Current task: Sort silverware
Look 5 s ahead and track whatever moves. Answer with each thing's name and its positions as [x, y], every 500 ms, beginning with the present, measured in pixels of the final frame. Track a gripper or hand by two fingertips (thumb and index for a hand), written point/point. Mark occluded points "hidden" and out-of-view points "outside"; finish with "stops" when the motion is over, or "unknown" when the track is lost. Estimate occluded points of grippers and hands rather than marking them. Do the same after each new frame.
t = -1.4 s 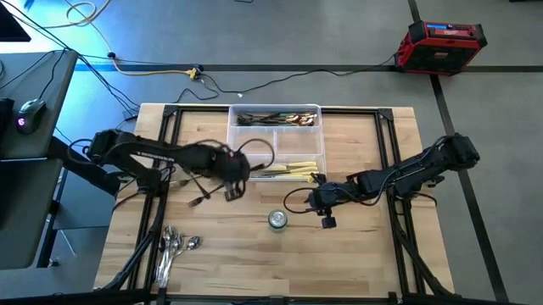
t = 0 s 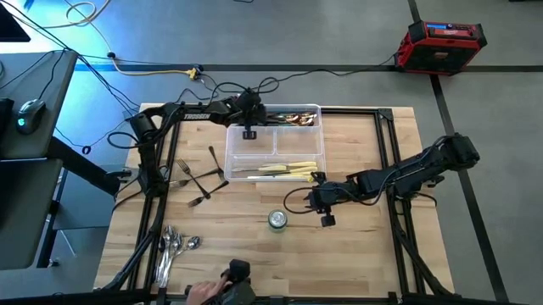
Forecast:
dark metal fork: [194, 178] [194, 178] [194, 178] [194, 178] [194, 178] [196, 178] [206, 161] [216, 144] hidden [259, 118] [259, 118]
human hand: [219, 297]/[227, 276] outside outside outside outside outside outside outside [229, 302]/[234, 286] [225, 297]/[234, 272] outside
robot's left gripper: [259, 117]/[259, 117] [248, 114]/[248, 119] [227, 152]/[230, 157] [200, 181]/[203, 186] [197, 173]/[199, 178] [199, 177]/[200, 178] [205, 166]/[205, 166] [229, 136]/[229, 136] [266, 116]/[266, 116] [260, 113]/[260, 113] [252, 116]/[252, 119]

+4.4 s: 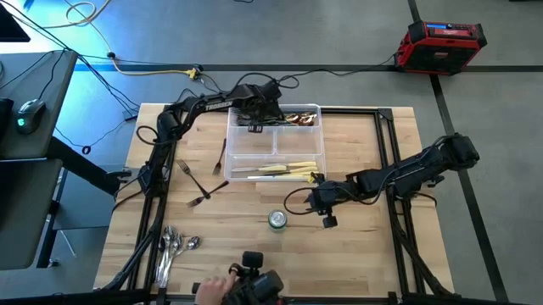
dark metal fork: [221, 158] [221, 158] [221, 158] [221, 158] [221, 158] [221, 158] [220, 158] [218, 157] [216, 143] [217, 127] hidden
human hand: [225, 297]/[234, 272] outside outside outside outside outside outside outside outside outside [219, 303]/[226, 286]
robot's left gripper: [260, 113]/[260, 113] [258, 116]/[258, 119] [226, 125]/[227, 128] [212, 148]/[216, 150] [215, 152]/[221, 155] [208, 153]/[210, 154] [217, 156]/[220, 158] [213, 156]/[218, 159] [207, 154]/[207, 154] [245, 112]/[245, 112] [259, 116]/[259, 116]

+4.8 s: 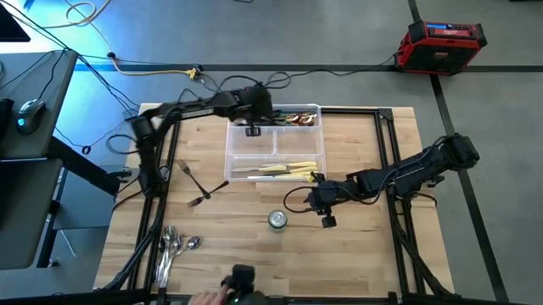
robot's left gripper: [259, 112]/[259, 112] [254, 114]/[254, 114] [243, 104]/[243, 107] [222, 147]/[223, 149] [195, 189]/[196, 192] [191, 176]/[191, 183] [196, 179]/[196, 187] [197, 189]/[199, 196] [214, 184]/[216, 191] [213, 194]/[213, 195] [214, 197]/[214, 197]
robot's right gripper: [306, 209]/[305, 203] [306, 209]/[305, 204] [307, 209]/[305, 204] [308, 209]/[307, 204] [307, 210]/[306, 204] [308, 216]/[307, 210] stops

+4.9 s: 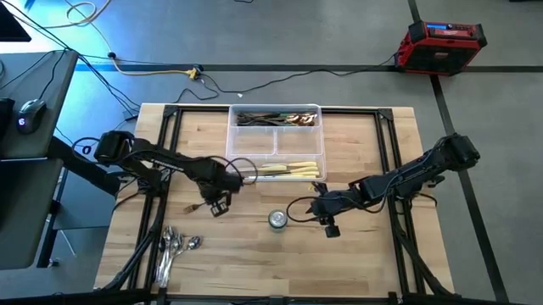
dark metal fork: [206, 202] [233, 156] hidden [258, 119] stops
robot's left gripper: [212, 199]/[212, 199] [236, 164]/[236, 164] [258, 115]/[258, 115] [250, 123]/[250, 123] [251, 108]/[251, 112] [238, 128]/[239, 133] [203, 169]/[202, 174] [194, 173]/[191, 180] [194, 174]/[192, 179] [184, 168]/[184, 168] [211, 143]/[211, 143]

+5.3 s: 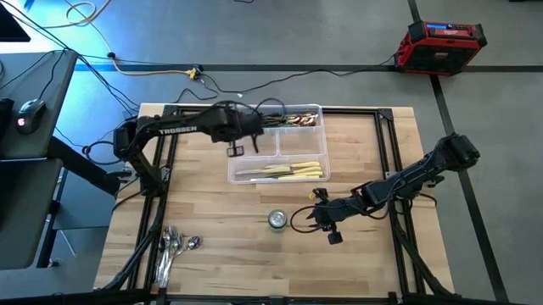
robot's left gripper: [234, 127]/[234, 127] [252, 116]/[252, 116] [247, 112]/[248, 117] [235, 146]/[236, 151] [234, 180]/[235, 183] [238, 171]/[240, 174] [231, 173]/[233, 176] [227, 204]/[228, 206] [193, 264]/[193, 264] [160, 255]/[160, 255] [159, 248]/[159, 248]
robot's right gripper: [309, 226]/[308, 220] [310, 226]/[308, 220] [310, 225]/[308, 219] [311, 208]/[311, 202] [316, 194]/[317, 189] [314, 185]/[315, 180] [311, 187]/[312, 182] stops

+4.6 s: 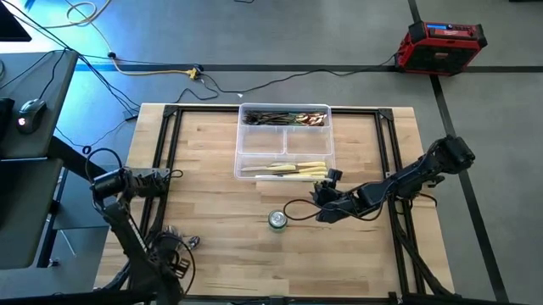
bunch of silver spoons: [172, 253] [172, 253] [172, 253] [172, 253] [172, 253] [174, 251] [181, 241] [195, 226] [205, 215] stops
robot's left gripper: [161, 254]/[161, 254] [163, 249]/[163, 249] [161, 248]/[161, 248] [160, 249]/[160, 249] [165, 242]/[165, 242] [171, 235]/[171, 235] [181, 221]/[181, 221] [198, 203]/[198, 203] [210, 193]/[210, 193] [208, 210]/[210, 212] [189, 222]/[196, 229]

